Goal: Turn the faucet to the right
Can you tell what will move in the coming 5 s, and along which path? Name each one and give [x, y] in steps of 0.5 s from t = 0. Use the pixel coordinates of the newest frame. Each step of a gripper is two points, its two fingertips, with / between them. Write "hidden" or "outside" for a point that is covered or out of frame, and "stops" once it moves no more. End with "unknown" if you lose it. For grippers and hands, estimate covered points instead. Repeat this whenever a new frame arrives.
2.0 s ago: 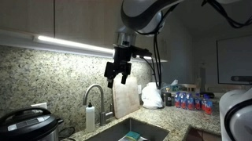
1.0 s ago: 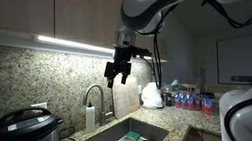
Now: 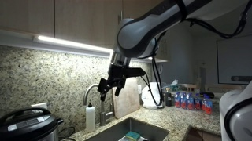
gripper: [116, 96]/[103, 100] [108, 97]/[94, 100] [108, 98]/[94, 100] [104, 90]/[90, 89] [100, 92]/[86, 91] [96, 101]/[82, 100] [89, 98]/[76, 97] [91, 97]/[79, 94] [96, 91]/[85, 88] [101, 89]/[91, 86] [100, 92]/[89, 89]

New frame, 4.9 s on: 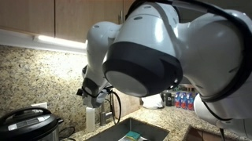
curved metal faucet: [100, 103] [102, 103] [104, 103] [106, 103] [108, 103] stops
gripper: [100, 91]/[89, 88] [105, 94]/[94, 90] [113, 93]/[103, 89] [116, 93]/[106, 88] [118, 92]/[108, 87] [122, 89]/[112, 84] [126, 89]/[116, 84] [121, 87]/[110, 82] [120, 84]/[108, 78] [123, 87]/[111, 83] [123, 89]/[111, 86]

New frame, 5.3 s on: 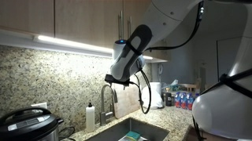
gripper: [124, 89]/[112, 86] [123, 91]/[112, 90] [122, 92]/[111, 91] [123, 93]/[111, 91] [126, 91]/[115, 90] [129, 89]/[118, 88] [133, 86]/[123, 85] [133, 86]/[124, 85] [128, 83]/[119, 80] [128, 83]/[118, 81] [125, 86]/[115, 84]

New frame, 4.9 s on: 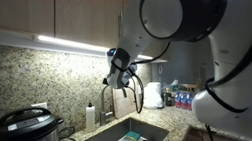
gripper: [125, 86]/[115, 84] [127, 86]/[117, 84] [129, 87]/[120, 85] [130, 87]/[120, 85] [129, 88]/[119, 85] [128, 87]/[119, 84] [129, 87]/[120, 84] [130, 87]/[121, 84] [129, 87]/[121, 84] [129, 86]/[120, 82] [125, 89]/[116, 86]

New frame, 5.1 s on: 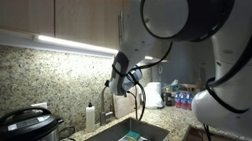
gripper: [124, 89]/[117, 86] [124, 87]/[121, 85] [126, 85]/[126, 85] [124, 85]/[124, 85] [123, 86]/[123, 86] stops

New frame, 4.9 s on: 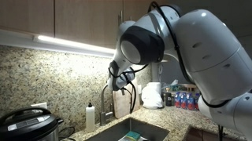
gripper: [121, 86]/[121, 86] [119, 86]/[119, 86] [121, 89]/[121, 89] [120, 94]/[120, 94] [127, 95]/[127, 95] [137, 93]/[137, 93] [137, 92]/[137, 92] [141, 96]/[140, 96] [147, 96]/[146, 97] [148, 93]/[148, 93] [144, 99]/[139, 101]

